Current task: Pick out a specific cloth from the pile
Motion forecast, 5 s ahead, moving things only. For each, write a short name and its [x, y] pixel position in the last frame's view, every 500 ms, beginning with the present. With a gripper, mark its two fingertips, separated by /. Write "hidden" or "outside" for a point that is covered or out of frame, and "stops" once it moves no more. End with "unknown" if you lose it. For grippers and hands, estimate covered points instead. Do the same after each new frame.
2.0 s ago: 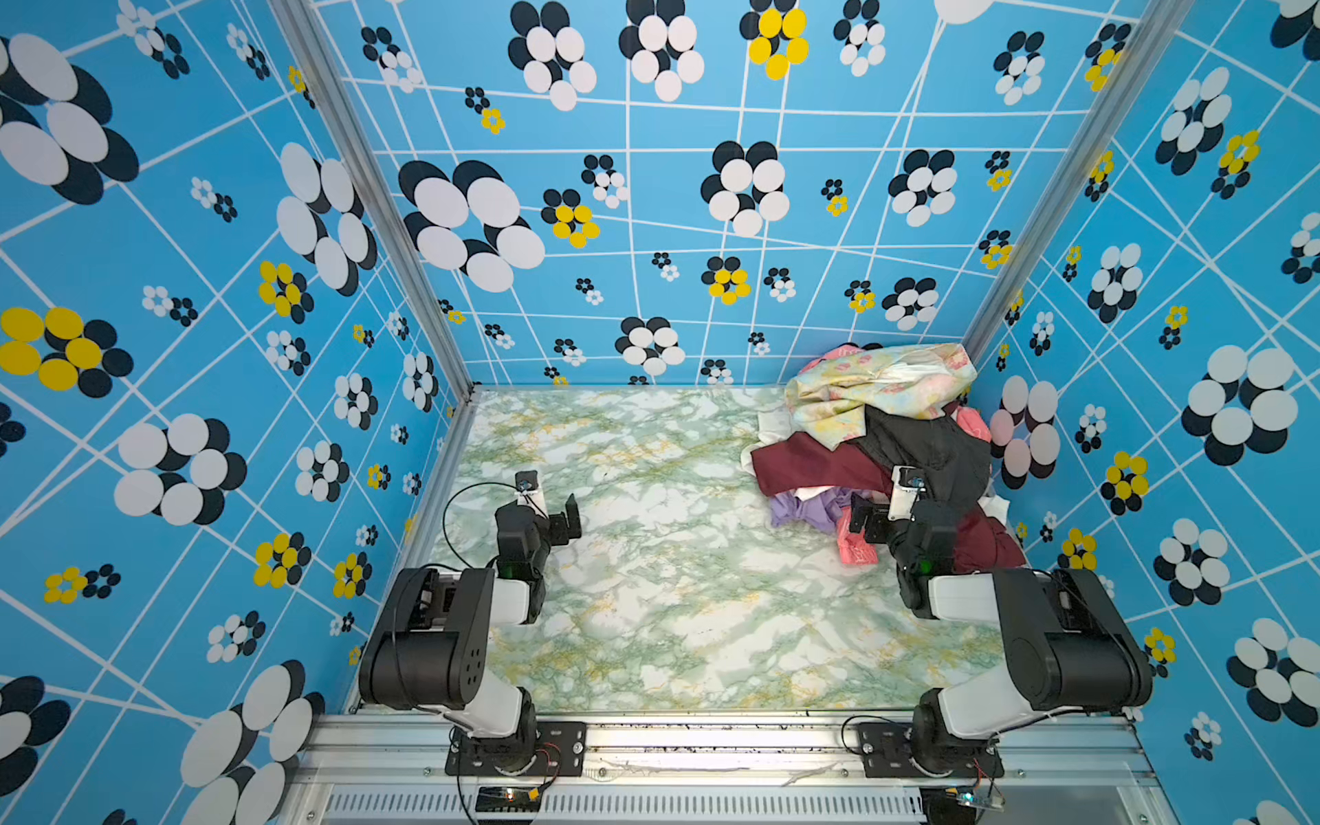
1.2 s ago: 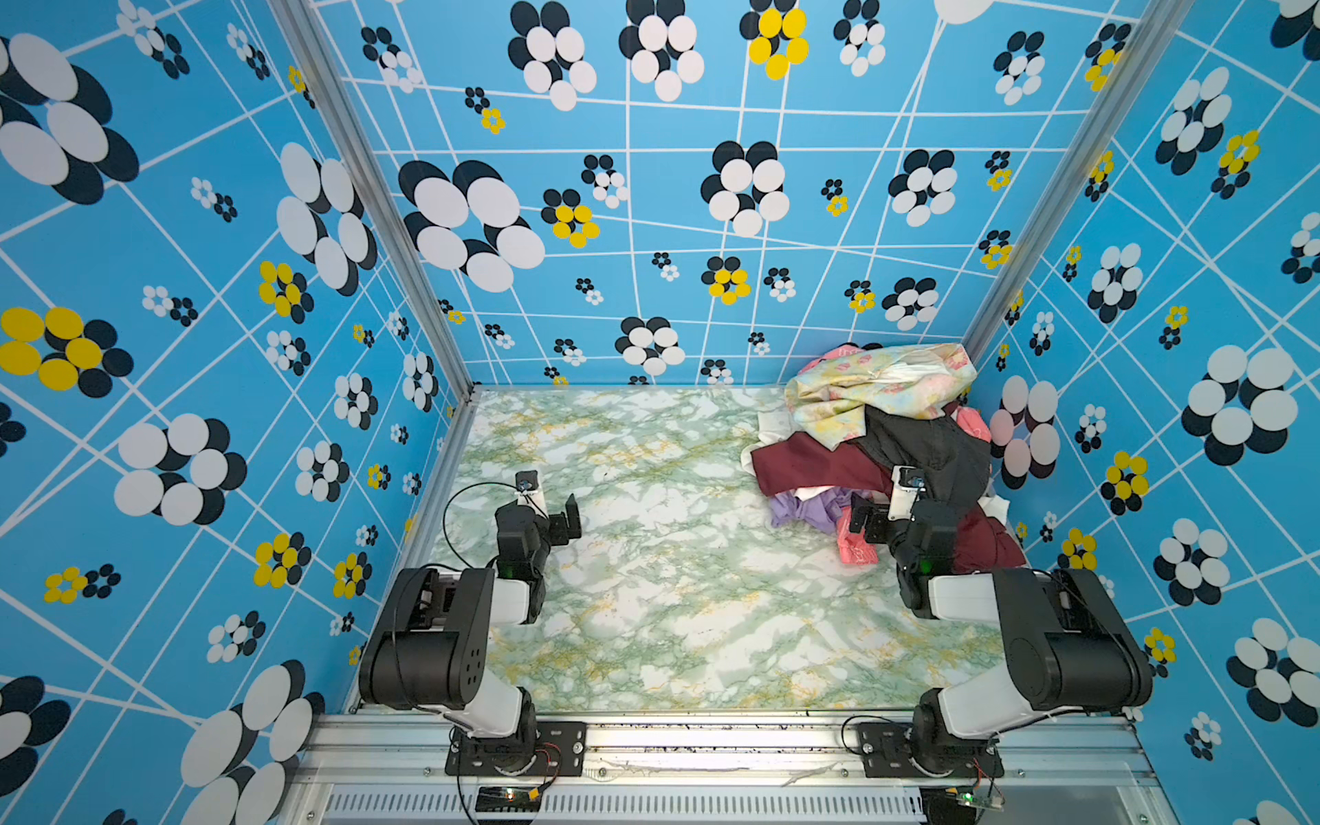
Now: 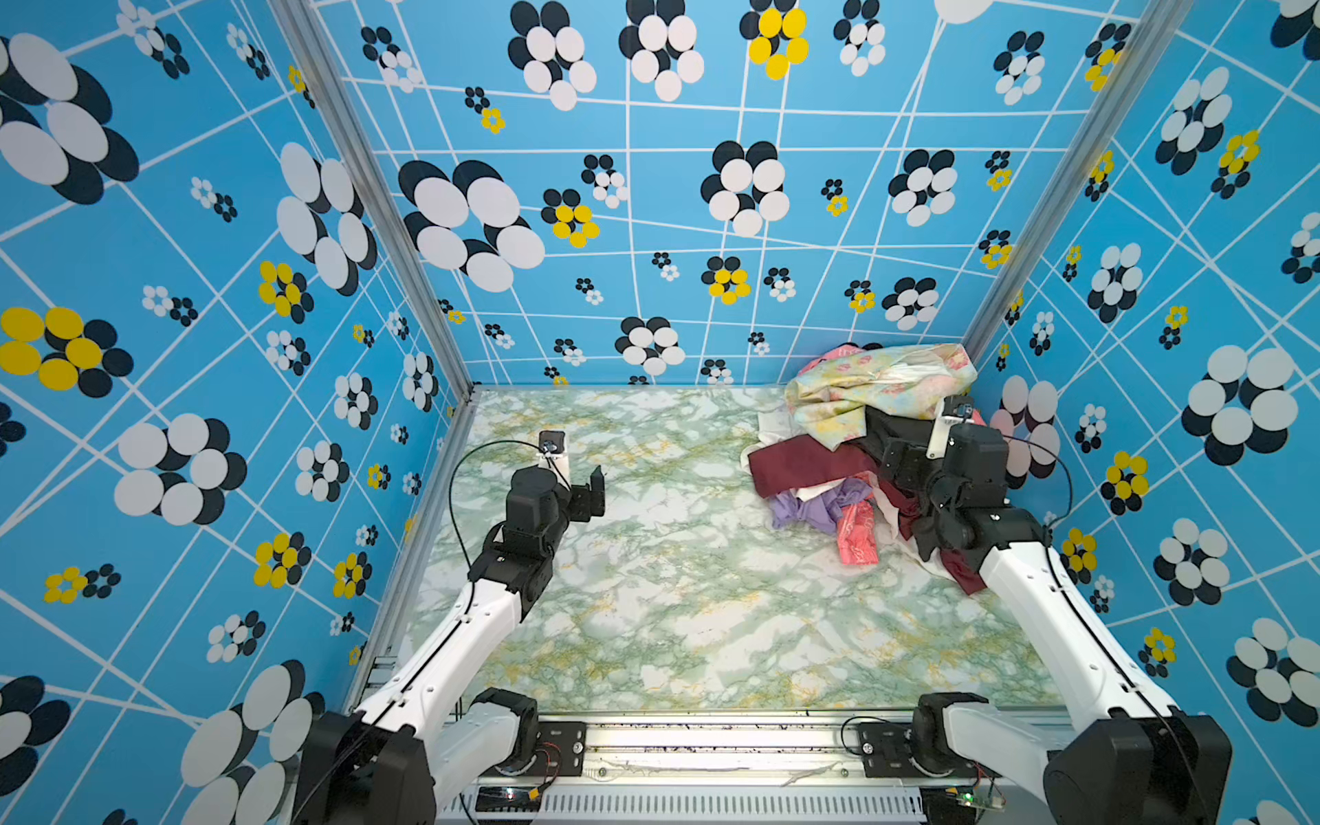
maroon shirt: [877, 495] [877, 495] [877, 495] [877, 495] [877, 495] [877, 495] [896, 479] [908, 450] [912, 413] [875, 440] [857, 500]
right gripper: [887, 441]/[883, 476] [874, 427]/[870, 466] [868, 437]/[862, 475] [862, 441]/[856, 478] [864, 446]/[860, 478] [864, 460]/[862, 472] [896, 407]/[892, 419] [915, 345]/[911, 355] [940, 258]/[936, 266] [913, 284]/[909, 292] [893, 405]/[887, 423]

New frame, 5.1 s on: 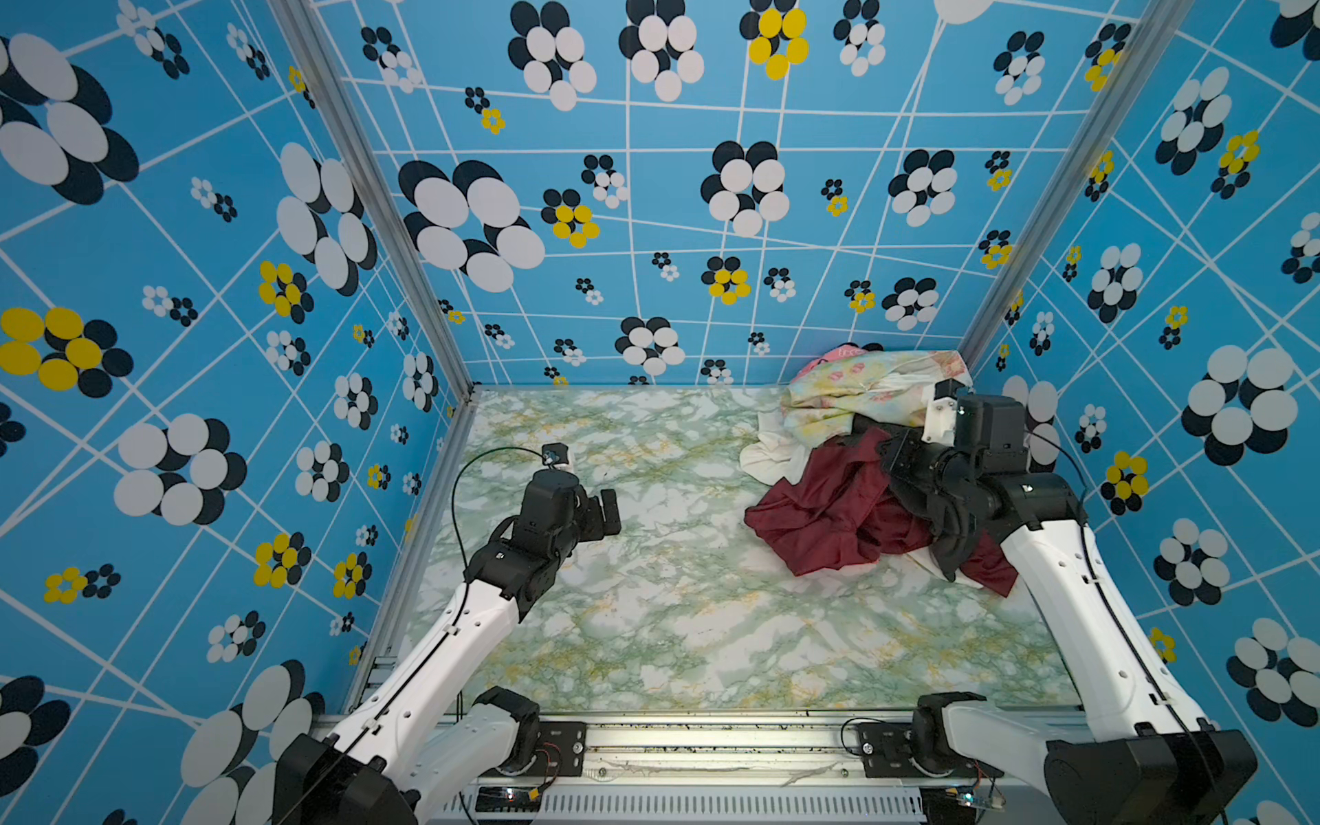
maroon shirt: [854, 514] [846, 522] [838, 524] [833, 518] [838, 513] [860, 500] [877, 459] [891, 402] [911, 360] [896, 311] [870, 258]
left gripper: [608, 491]/[617, 532] [617, 487]/[625, 528] [619, 489]/[627, 528] [619, 489]/[627, 528] [618, 488]/[626, 528] [615, 485]/[624, 526] [611, 484]/[619, 527] [606, 483]/[614, 529] [599, 485]/[607, 531] [588, 487]/[597, 537] [577, 491]/[588, 542]
right gripper: [889, 433]/[883, 454] [864, 476]/[856, 507] [847, 498]/[839, 529] [824, 501]/[817, 525] [842, 499]/[838, 511] [866, 458]/[862, 469] [897, 383]/[892, 393] [945, 308]/[940, 316] [983, 261]/[976, 269] [990, 187]/[980, 197] [989, 103]/[977, 116]

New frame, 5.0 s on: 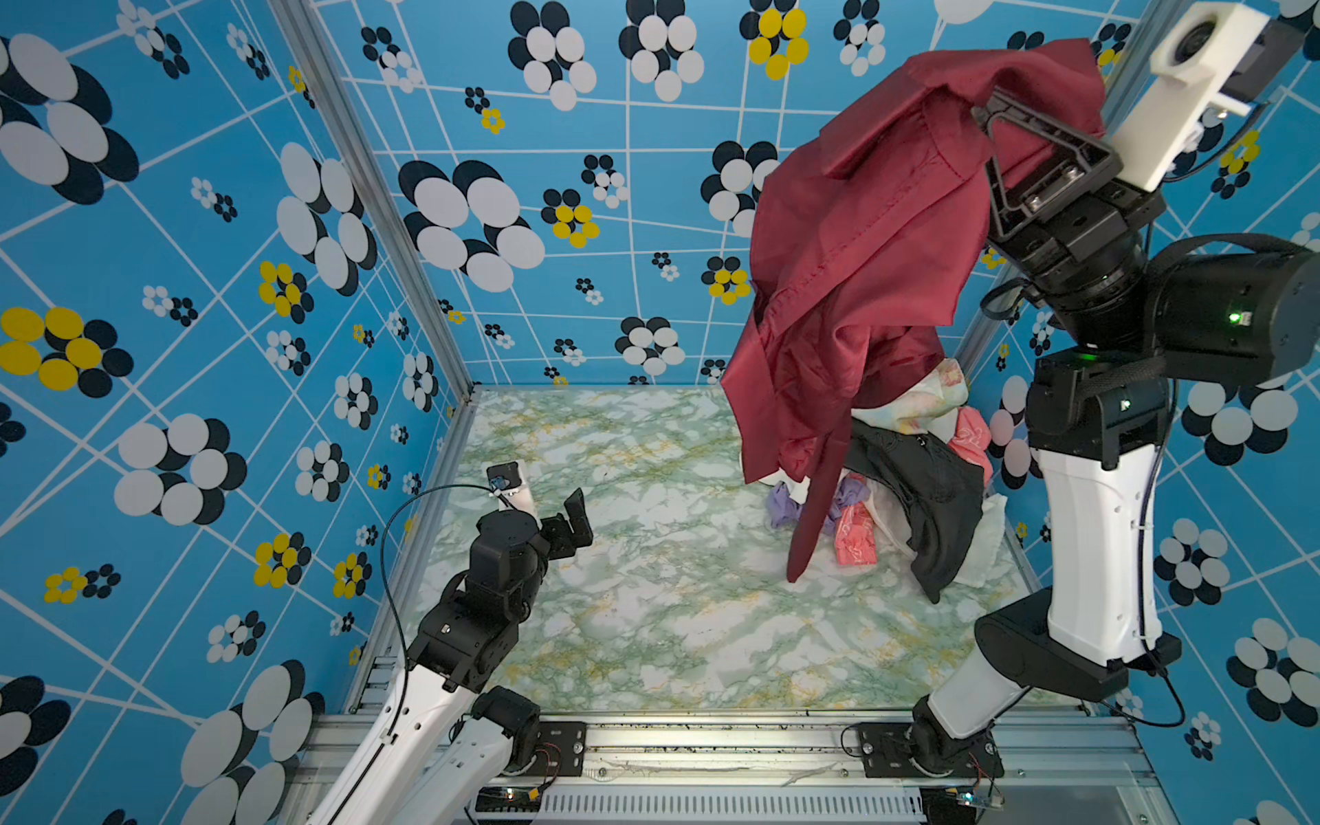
maroon shirt: [870, 258] [696, 392] [658, 514] [672, 555] [670, 557] [645, 533] [606, 508] [574, 489] stops
left gripper: [577, 491]/[588, 542] [561, 495]/[574, 551] [549, 497]/[563, 553] [553, 497]/[569, 553] [555, 497]/[571, 553] [556, 500]/[573, 553] [549, 503]/[564, 556] [545, 505]/[559, 558] [541, 507]/[556, 560] [545, 508]/[559, 558] [563, 511]/[570, 550]
right gripper: [990, 103]/[978, 116] [717, 238]/[711, 246] [652, 429]/[650, 435] [685, 520]/[683, 526] [695, 563]/[699, 571] [661, 539]/[665, 547] [619, 510]/[623, 519] [584, 487]/[592, 501] [589, 460]/[595, 486] [669, 451]/[667, 483] [814, 484]/[812, 521]

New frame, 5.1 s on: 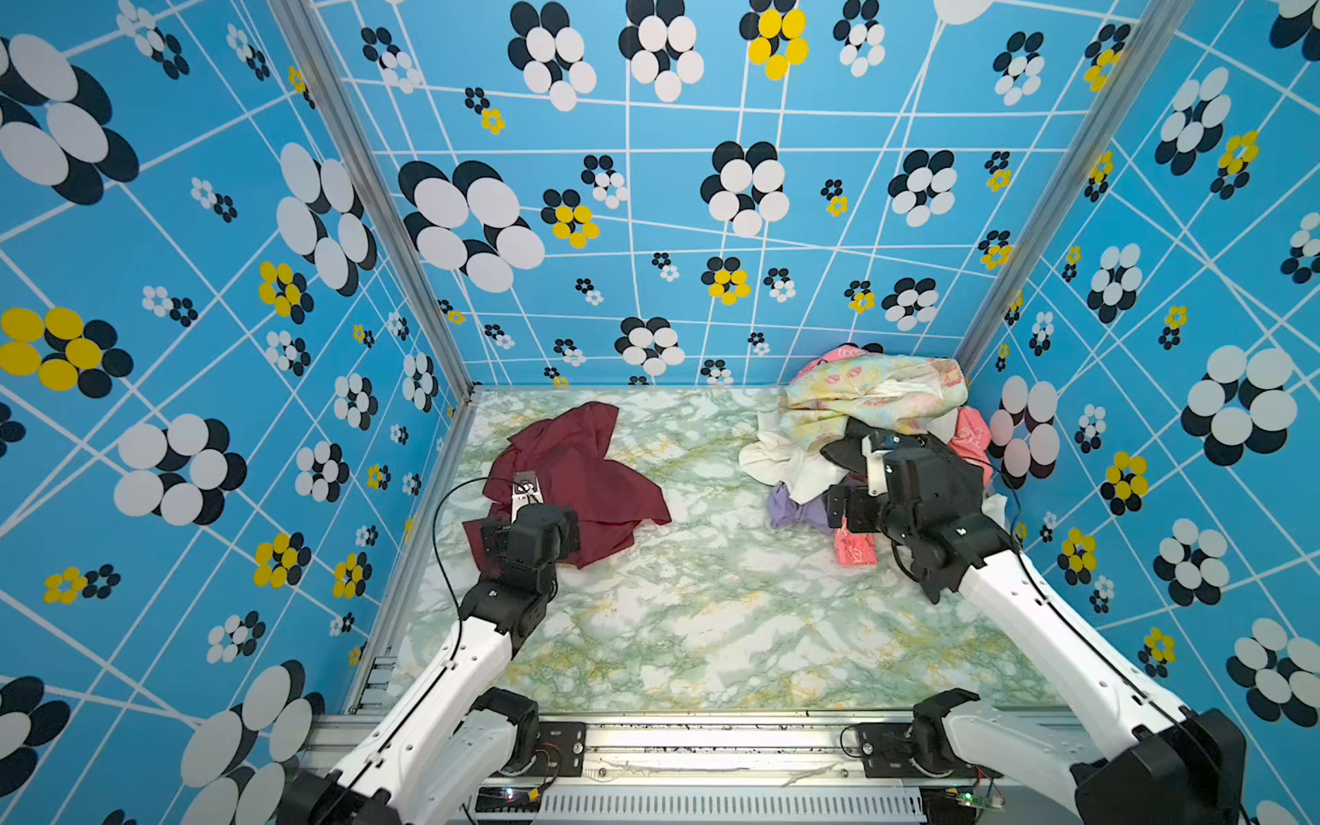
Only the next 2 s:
right gripper: [833, 489]/[831, 526] [860, 501]/[856, 532] stops

